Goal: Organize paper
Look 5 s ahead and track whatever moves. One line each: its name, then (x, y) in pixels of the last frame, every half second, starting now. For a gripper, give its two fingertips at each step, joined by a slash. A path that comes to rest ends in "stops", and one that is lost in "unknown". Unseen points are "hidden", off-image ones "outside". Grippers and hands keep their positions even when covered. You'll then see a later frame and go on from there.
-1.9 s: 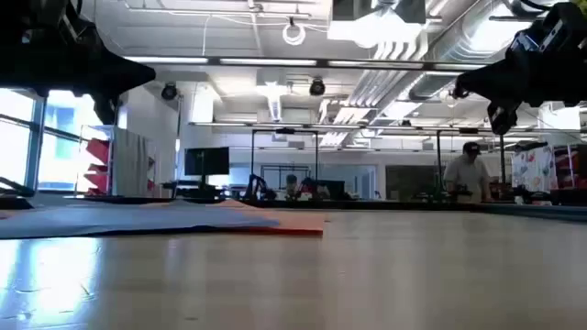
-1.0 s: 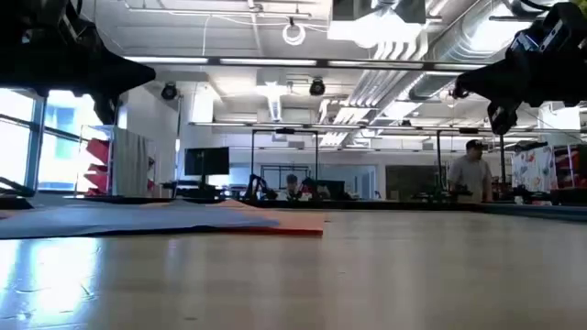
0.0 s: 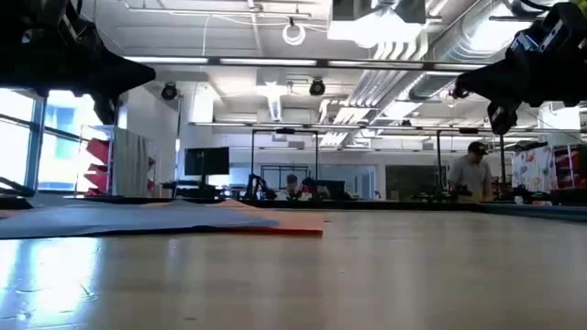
left gripper: (154, 76)/(154, 71) (155, 48)/(155, 43) (167, 21)/(168, 15) (170, 87)/(180, 82) (173, 153)/(191, 149) (175, 188)/(191, 184) (178, 181)/(185, 177) (180, 181)/(197, 177) (178, 186)/(199, 183) (167, 201)/(188, 200) (167, 207)/(177, 207)

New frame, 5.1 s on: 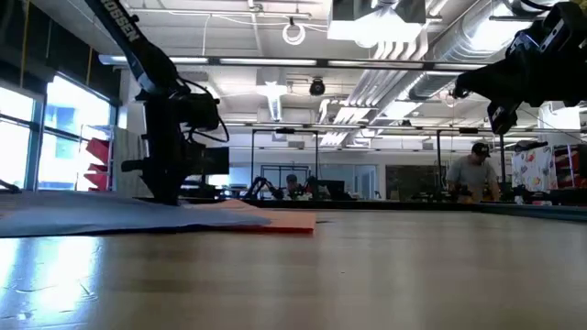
lavender paper sheet: (183, 206) (182, 197) (218, 154) (277, 140) (336, 127) (395, 113) (416, 147) (437, 182) (431, 206) (420, 207) (415, 208)
left gripper: (169, 207)/(174, 207) (165, 185)/(170, 184) (206, 93)/(211, 90) (257, 72)/(261, 68) (307, 52)/(311, 47) (357, 31)/(360, 26) (361, 85)/(365, 81) (364, 140)/(370, 136) (360, 167)/(364, 165) (346, 168)/(350, 166) (338, 170)/(342, 168)

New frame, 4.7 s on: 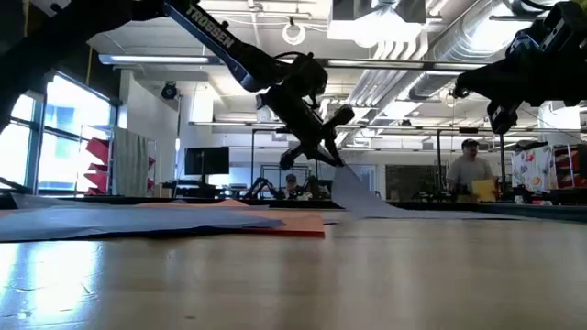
left gripper: (340, 168)/(344, 166) (337, 171)/(341, 169) (333, 175)/(339, 173) (330, 179)/(340, 174) (326, 173)/(336, 167) (313, 128)/(325, 121) (248, 74)/(260, 65) (168, 71)/(183, 63) (126, 112)/(142, 105) (101, 175)/(116, 170) (91, 211)/(107, 206)
right gripper: (457, 78)/(457, 83) (457, 78)/(457, 83) (457, 78)/(457, 83) (457, 78)/(457, 83) (457, 78)/(457, 83) (457, 78)/(457, 83) (457, 68)/(457, 73) (440, 28)/(441, 33) (354, 83)/(359, 96) (308, 158)/(323, 173) (303, 190)/(322, 206)

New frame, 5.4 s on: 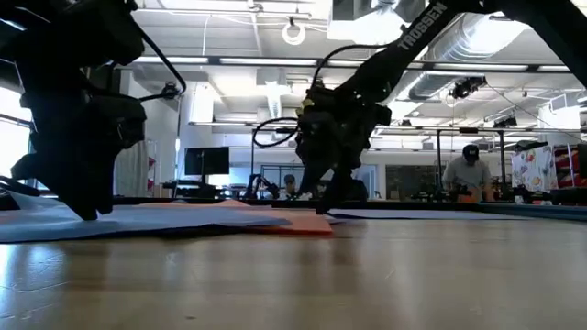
orange paper sheet: (249, 221) (249, 221) (259, 209) (257, 211) (334, 205) (459, 202) (534, 247) (532, 247) (525, 246) (520, 247) (517, 248)
blue paper sheet: (135, 222) (135, 222) (135, 222) (135, 220) (127, 219) (114, 222) (116, 222) (121, 222) stops
left gripper: (90, 220)/(106, 214) (90, 220)/(106, 214) (90, 220)/(106, 214) (90, 220)/(106, 214) (75, 220)/(92, 215) (51, 219)/(67, 218) (55, 219)/(71, 218) stops
right gripper: (299, 194)/(318, 214) (298, 196)/(321, 213) (298, 171)/(317, 194) (294, 198)/(306, 200) (359, 164)/(367, 162) (471, 117)/(476, 114) (585, 167)/(585, 169) outside outside outside outside

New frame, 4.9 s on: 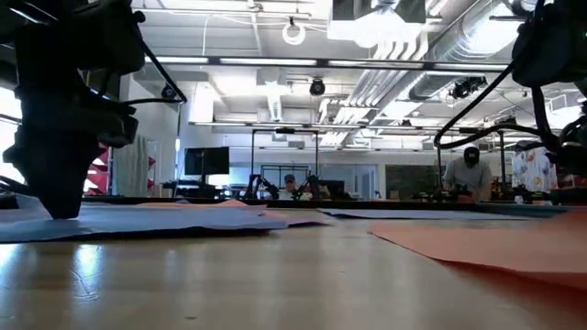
blue paper sheet: (121, 222) (134, 223) (152, 224) (152, 224) (152, 225) (158, 224) (161, 224) (165, 222) (273, 170) (422, 186) (441, 193)
pile of colored paper: (154, 215) (158, 216) (165, 216) (165, 216) (165, 216) (169, 216) stops
left gripper: (57, 219)/(73, 218) (69, 218)/(81, 216) (87, 217)/(96, 214) (87, 221)/(101, 215) (91, 221)/(105, 214) (96, 220)/(113, 214) (100, 220)/(116, 214) (105, 219)/(121, 214) (157, 136)/(168, 126) (164, 136)/(175, 126) (170, 137)/(183, 127)
right gripper: outside outside (389, 115)/(426, 152) (281, 201)/(321, 228) (254, 186)/(293, 221) (273, 203)/(274, 228) (258, 206)/(277, 232) (267, 225)/(276, 231) (373, 104)/(380, 102) (430, 140)/(436, 140) (441, 159)/(446, 159)

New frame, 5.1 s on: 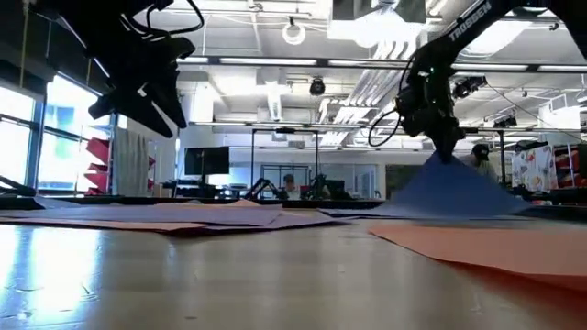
lavender paper sheet: (417, 214) (409, 215) (402, 215) (402, 215) (402, 215) hidden (402, 215) stops
blue paper sheet: (445, 194) (424, 193) (410, 184) (393, 175) (398, 187) (404, 196) (390, 198) (387, 198) stops
pile of colored paper: (172, 216) (172, 216) (172, 216) (171, 216) (164, 215) (151, 214) stops
left gripper: (171, 138)/(184, 127) (172, 138)/(185, 128) (172, 138)/(186, 129) (210, 176)/(220, 169) (188, 213)/(197, 211) (180, 211)/(187, 209) (184, 206)/(191, 204) (182, 207)/(190, 205) stops
right gripper: (443, 162)/(448, 162) (431, 155)/(436, 155) (414, 138)/(418, 138) (408, 120)/(414, 120) (418, 144)/(423, 144) (436, 167)/(441, 167) (424, 176)/(428, 174) (423, 182)/(428, 180) (423, 183)/(427, 181) (420, 182)/(425, 178) (418, 178)/(425, 173)

